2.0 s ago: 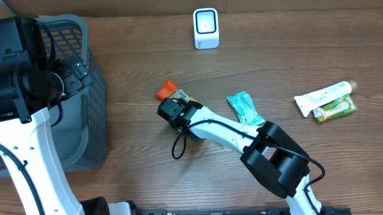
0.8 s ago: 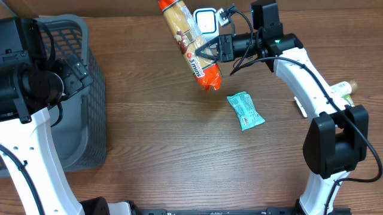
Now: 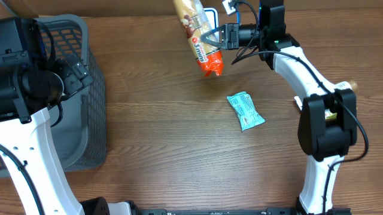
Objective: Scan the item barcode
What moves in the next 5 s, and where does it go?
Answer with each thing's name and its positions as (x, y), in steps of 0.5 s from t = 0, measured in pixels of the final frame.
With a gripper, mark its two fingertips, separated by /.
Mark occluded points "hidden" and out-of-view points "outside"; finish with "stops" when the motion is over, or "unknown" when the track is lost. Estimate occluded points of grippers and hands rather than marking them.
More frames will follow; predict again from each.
spaghetti pack with orange ends: (197, 26) (209, 37) (206, 37) (208, 33) (209, 30) (221, 32) (277, 59) (312, 81) (319, 87) (315, 87) (315, 86)
robot's right gripper: (203, 37)/(204, 37) (213, 47)/(213, 47) (211, 48)/(211, 48) (212, 45)/(212, 46) (212, 45)/(212, 45) (215, 32)/(216, 33) (259, 64)/(261, 64) (304, 88)/(307, 90) (317, 89)/(331, 99) (279, 78)/(301, 86) (261, 112)/(269, 114)

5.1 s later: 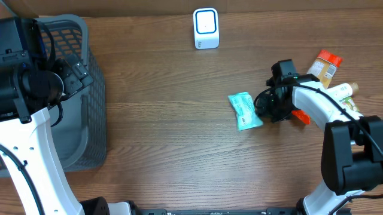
teal packet: (245, 111) (239, 112) (240, 113) (240, 113) (238, 114) (230, 112) (238, 84) (243, 59) (235, 39) (223, 12) (219, 14)
robot's right gripper: (256, 115)/(265, 117) (227, 133)/(237, 132) (244, 116)/(260, 120) (243, 114)/(263, 114) (236, 114)/(252, 115) (239, 116)/(239, 116) (240, 82)/(240, 82) (261, 64)/(261, 64) (245, 33)/(245, 33) (227, 19)/(227, 19) (220, 17)/(220, 17)

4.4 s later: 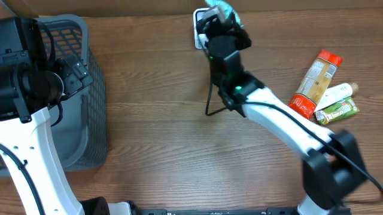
teal packet: (224, 12) (219, 14) (215, 15) (211, 17) (212, 16) (214, 16) (216, 14) (214, 11) (227, 32) (335, 63) (344, 99)
robot's right gripper: (231, 19)/(231, 19) (217, 16)/(217, 16) (216, 5)/(216, 5) (214, 18)/(214, 18) (219, 16)/(219, 16) (221, 12)/(221, 12) (219, 16)/(219, 16) (216, 11)/(216, 11) (213, 27)/(213, 27) (332, 71)/(332, 71) (330, 81)/(360, 99)

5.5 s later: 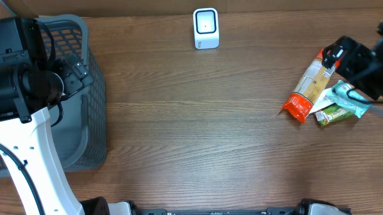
robot's left gripper: (47, 100)/(82, 76) (47, 100)/(82, 76) (47, 100)/(82, 76) (47, 100)/(82, 76) (47, 100)/(82, 76) (47, 100)/(82, 76) (47, 100)/(82, 76) (47, 100)/(82, 76) (72, 128)/(110, 109) (63, 146)/(95, 124) (72, 120)/(107, 110)
robot's right gripper: (326, 54)/(357, 73) (324, 78)/(356, 95) (308, 71)/(347, 73) (289, 110)/(323, 107) (280, 121)/(311, 118) (278, 123)/(309, 119) stops

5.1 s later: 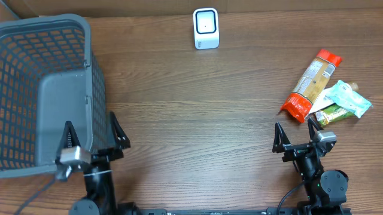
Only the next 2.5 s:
robot's left gripper: (74, 121)/(109, 113) (77, 122)/(116, 116) stops

